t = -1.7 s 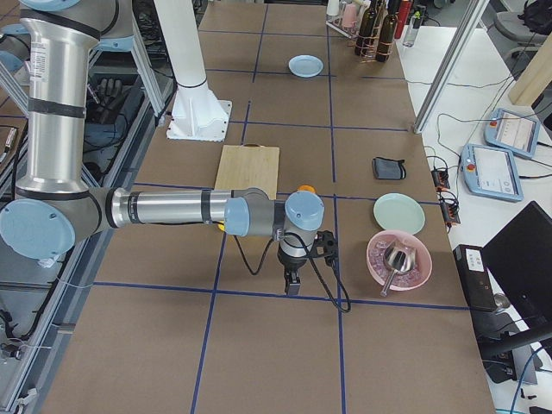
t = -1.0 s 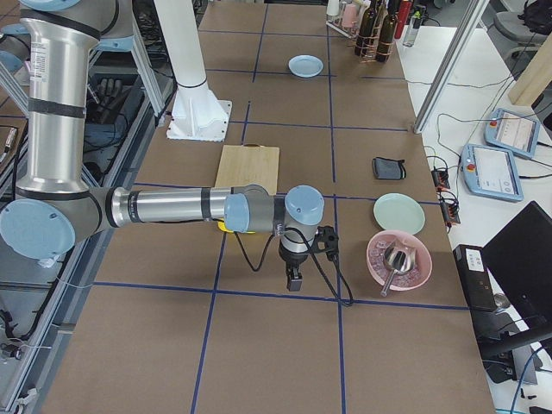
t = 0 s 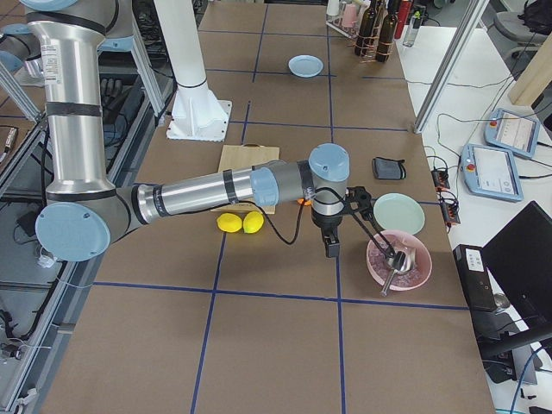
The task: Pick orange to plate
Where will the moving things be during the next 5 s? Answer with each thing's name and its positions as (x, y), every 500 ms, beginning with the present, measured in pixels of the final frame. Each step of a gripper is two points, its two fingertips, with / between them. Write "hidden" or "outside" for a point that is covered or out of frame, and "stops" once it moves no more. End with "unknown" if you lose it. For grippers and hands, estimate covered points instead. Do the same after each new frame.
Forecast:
light blue plate: (305, 66) (305, 66) (305, 66) (305, 66) (305, 66) (304, 66) (305, 79) (306, 99) (305, 115) (302, 122) (302, 122)
robot's left gripper: outside outside/(315, 4) (318, 25)/(314, 32) (308, 49)/(308, 55) (305, 56)/(304, 61) (303, 61)/(303, 61) (306, 62)/(306, 62) (313, 82)/(313, 82) (301, 111)/(301, 111) (299, 113)/(299, 114) (306, 92)/(304, 99)

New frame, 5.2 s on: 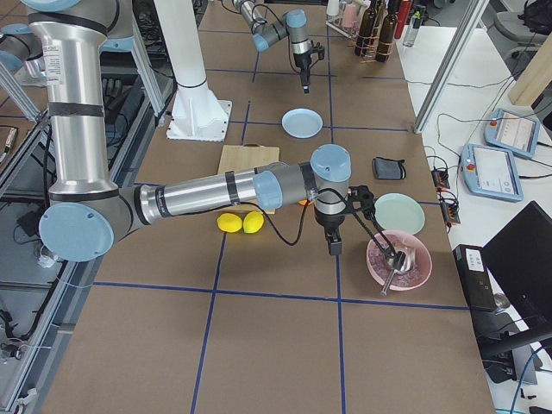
orange fruit: (305, 195) (305, 195) (305, 195) (305, 195) (305, 195) (305, 195) (305, 195) (305, 195) (311, 166) (310, 140) (307, 118)
robot's left gripper: (313, 67)/(310, 76) (327, 21)/(322, 30) outside/(314, 5) outside stops
robot's right gripper: (327, 220)/(335, 246) (332, 197)/(342, 220) (333, 187)/(343, 210) (331, 175)/(340, 196) (322, 173)/(328, 191) (312, 180)/(318, 198) (306, 184)/(313, 201) (304, 187)/(310, 203) (310, 168)/(315, 181) (313, 125)/(315, 136) (307, 114)/(309, 124)

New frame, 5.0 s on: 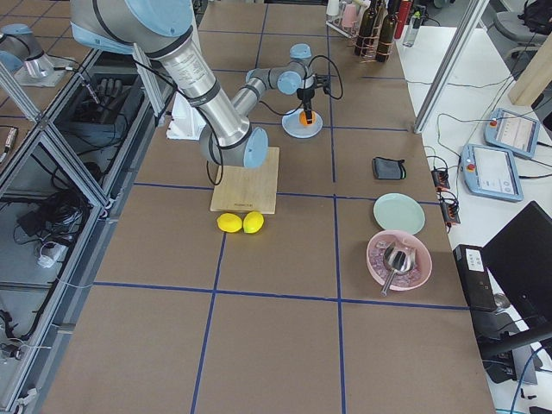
robot's right gripper: (308, 114)/(310, 124) (303, 117)/(304, 126) (306, 110)/(308, 123) (332, 111)/(337, 126) (354, 152)/(368, 170) (353, 206)/(370, 228) (317, 259)/(329, 287) (306, 264)/(316, 294) (305, 257)/(312, 287) (302, 260)/(309, 289) (301, 261)/(308, 290)

